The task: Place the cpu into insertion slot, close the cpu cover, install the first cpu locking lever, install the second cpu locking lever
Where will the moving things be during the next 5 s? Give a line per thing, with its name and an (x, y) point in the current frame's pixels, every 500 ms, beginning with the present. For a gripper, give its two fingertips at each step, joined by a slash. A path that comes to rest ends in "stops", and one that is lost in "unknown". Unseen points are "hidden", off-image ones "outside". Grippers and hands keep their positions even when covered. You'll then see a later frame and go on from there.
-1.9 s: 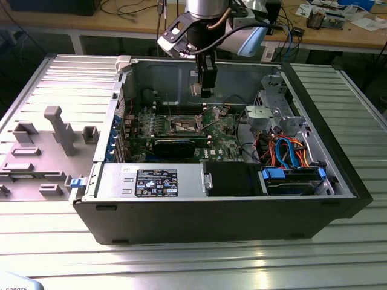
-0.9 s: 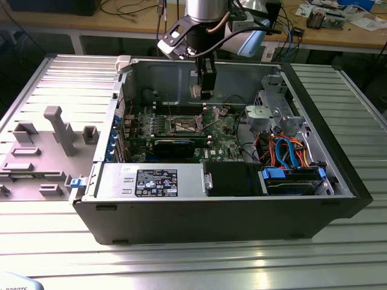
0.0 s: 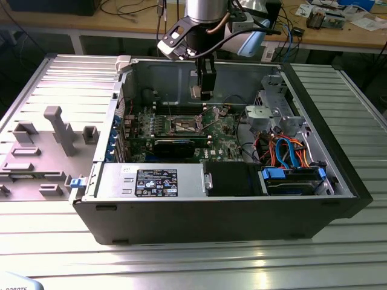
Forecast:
silver square CPU chip: (202, 92) (202, 93) (202, 95) (201, 96) (201, 97) (200, 98) (198, 100) (197, 101) (196, 102) (192, 104) (191, 105)
gripper: (205, 98)/(202, 87) (205, 99)/(202, 87) (204, 101)/(202, 89) (204, 103)/(202, 91) (204, 103)/(202, 92) (204, 103)/(202, 92) (203, 103)/(201, 92) (201, 105)/(199, 94) (199, 108)/(197, 97) (193, 111)/(192, 99) (192, 112)/(191, 101)

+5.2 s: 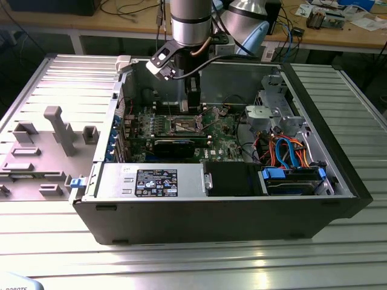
silver square CPU chip: (190, 106) (190, 108) (189, 110) (188, 113) (186, 116) (186, 119) (186, 120) stops
gripper: (192, 113)/(191, 101) (191, 115)/(190, 104) (191, 118)/(189, 106) (189, 121)/(188, 110) (188, 123)/(187, 112) (187, 126)/(186, 114) (187, 128)/(186, 117) stops

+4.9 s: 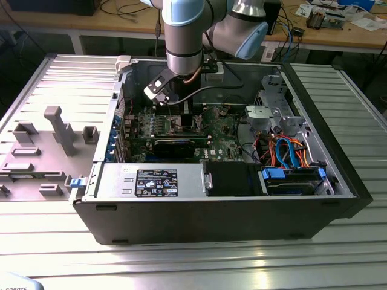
gripper: (186, 130)/(186, 119) (186, 131)/(186, 118) (186, 131)/(186, 118) (186, 131)/(186, 118) (186, 131)/(186, 118) (187, 132)/(186, 117) (187, 129)/(186, 114) (187, 125)/(186, 112) (187, 123)/(186, 116) (187, 120)/(187, 119) (187, 120)/(187, 119)

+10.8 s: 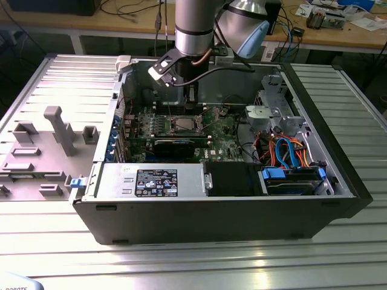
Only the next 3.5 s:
gripper: (189, 113)/(189, 113) (189, 110)/(189, 110) (189, 109)/(189, 109) (189, 107)/(189, 107) (189, 105)/(189, 105) stops

